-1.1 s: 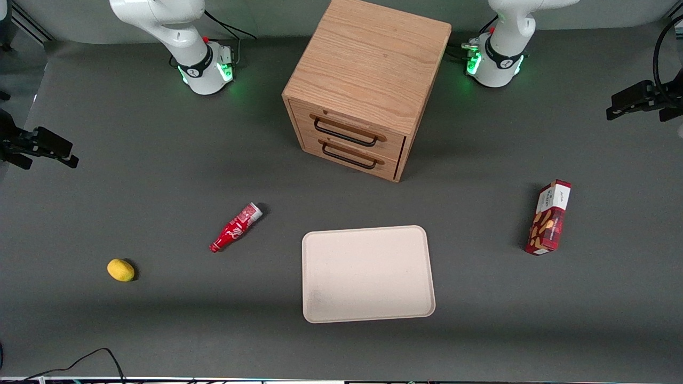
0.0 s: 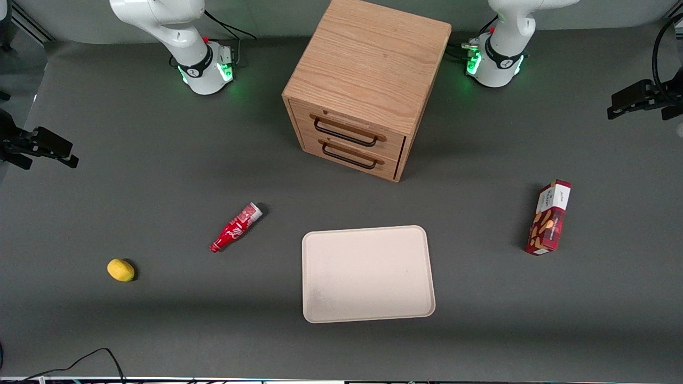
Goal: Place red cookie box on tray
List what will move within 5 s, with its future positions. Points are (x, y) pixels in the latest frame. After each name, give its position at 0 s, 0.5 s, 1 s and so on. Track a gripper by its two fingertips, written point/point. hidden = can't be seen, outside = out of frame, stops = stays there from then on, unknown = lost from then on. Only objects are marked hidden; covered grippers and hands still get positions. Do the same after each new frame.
red cookie box: (549, 218) (549, 218) (549, 218) (549, 218) (548, 218) (548, 218) (553, 218) (578, 212) (574, 195) (521, 196) (461, 224)
gripper: (611, 115)/(661, 115) (616, 113)/(668, 116) (620, 146)/(666, 160) (571, 189)/(604, 204) (542, 210)/(571, 223) (540, 214)/(555, 221) (544, 217)/(551, 220) (575, 213)/(583, 216) (588, 191)/(598, 193) (509, 191)/(519, 191) (448, 228)/(457, 227)

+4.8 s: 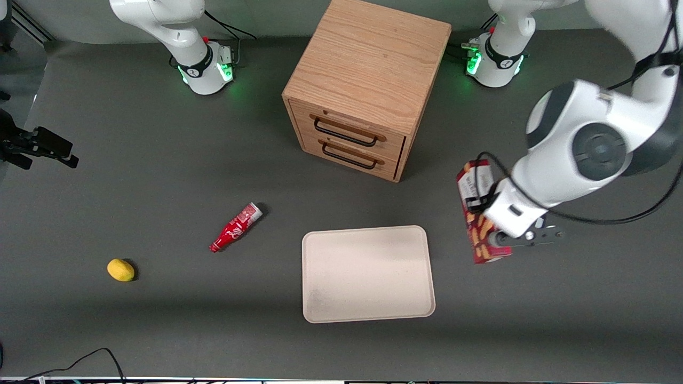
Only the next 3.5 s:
red cookie box: (483, 211) (434, 240) (429, 249) (423, 257) (419, 263) stops
gripper: (475, 213)/(484, 212) (427, 241)/(435, 240) (419, 256)/(427, 255) (416, 263)/(424, 263) (406, 266)/(433, 263) (425, 264)/(460, 258) (499, 218)/(541, 213) (586, 149)/(632, 149)

